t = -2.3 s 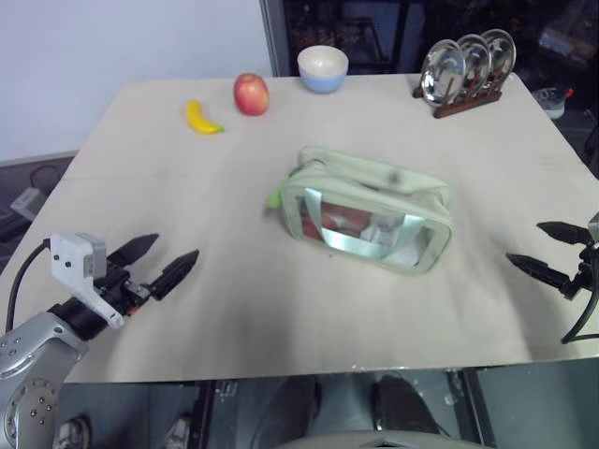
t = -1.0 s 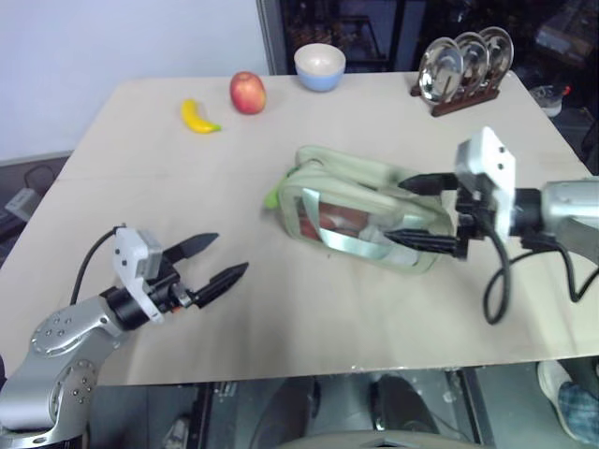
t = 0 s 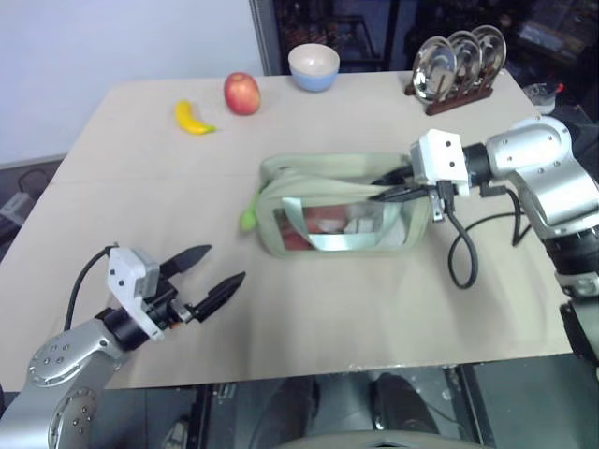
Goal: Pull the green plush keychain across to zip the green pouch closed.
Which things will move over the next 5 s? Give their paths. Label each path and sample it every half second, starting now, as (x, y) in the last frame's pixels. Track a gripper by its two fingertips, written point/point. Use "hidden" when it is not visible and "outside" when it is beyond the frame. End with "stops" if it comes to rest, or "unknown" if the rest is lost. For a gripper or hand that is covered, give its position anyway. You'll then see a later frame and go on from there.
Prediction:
green zippered pouch: (343, 205) (334, 202) (335, 201) (333, 200) (330, 200) (328, 201) (324, 203) (321, 202) (320, 199) (318, 203) (316, 206)
green plush keychain: (251, 214) (243, 219) (247, 216) (244, 212) (243, 211) (242, 212) (234, 193) (241, 169) (273, 158) (269, 166) (265, 174)
left gripper: (212, 246)/(245, 272) (204, 241)/(241, 266) (208, 228)/(245, 252) (206, 220)/(240, 230) (220, 213)/(239, 221) (239, 206)/(241, 215) (228, 184)/(232, 189) (234, 157)/(237, 162) (270, 139)/(273, 143) (241, 169)/(250, 177) (213, 199)/(226, 210)
right gripper: (371, 183)/(368, 198) (364, 171)/(362, 185) (363, 178)/(361, 191) (360, 181)/(358, 194) (358, 182)/(356, 195) (356, 183)/(354, 196) (352, 184)/(351, 198) (349, 185)/(347, 198) (346, 185)/(343, 199) stops

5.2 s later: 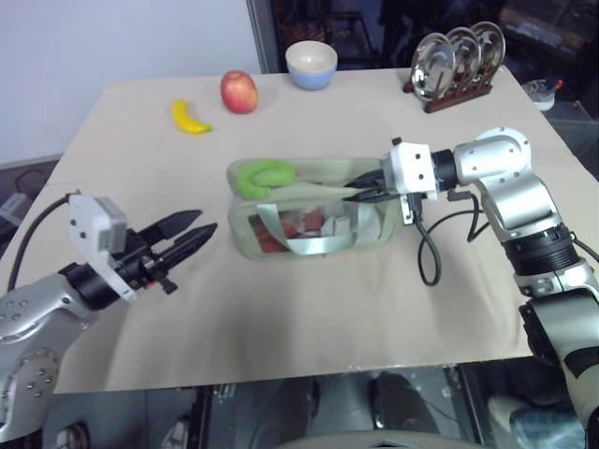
green zippered pouch: (315, 208) (317, 206) (314, 205) (312, 207) (313, 208) (314, 208) (314, 208) (314, 206) (316, 203) (315, 198) (306, 191)
green plush keychain: (263, 178) (268, 171) (265, 171) (261, 175) (261, 177) (258, 175) (256, 174) (266, 166) (290, 149) (314, 126) (347, 83)
left gripper: (202, 211)/(217, 224) (222, 211)/(236, 221) (231, 218)/(245, 227) (238, 224)/(253, 231) (244, 223)/(256, 226) (242, 222)/(254, 225) (241, 221)/(254, 224) (241, 220)/(254, 223) (244, 218)/(256, 220) stops
right gripper: (344, 186)/(342, 199) (347, 184)/(345, 197) (347, 183)/(344, 197) (344, 186)/(343, 199) (335, 156)/(332, 179) (300, 120)/(297, 158) (261, 145)/(261, 176) (266, 144)/(267, 164) (298, 126)/(298, 139) (325, 102)/(323, 116) (359, 55)/(355, 71)

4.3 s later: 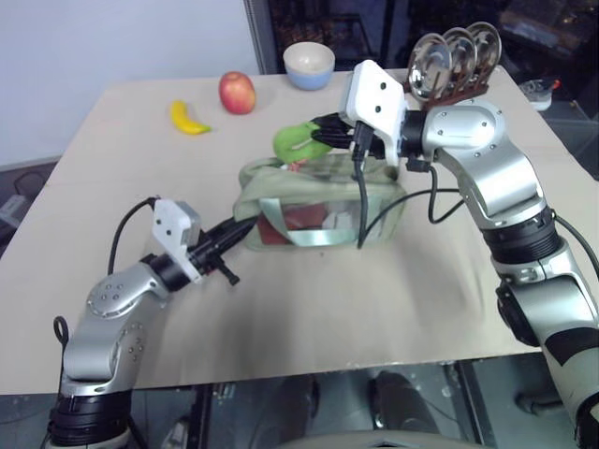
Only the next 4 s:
green zippered pouch: (319, 201) (310, 194) (305, 191) (306, 196) (303, 198) (305, 200) (307, 203) (308, 201) (310, 199)
green plush keychain: (300, 143) (334, 100) (381, 106) (418, 173) (402, 193) (402, 199) (402, 205) (400, 206) (397, 208)
right gripper: (312, 121)/(311, 135) (346, 74)/(342, 89) (393, 87)/(387, 100) (428, 169)/(421, 178) (411, 191)/(405, 199) (410, 198)/(404, 206) (410, 205)/(404, 213) (407, 201)/(398, 215) (405, 192)/(393, 217)

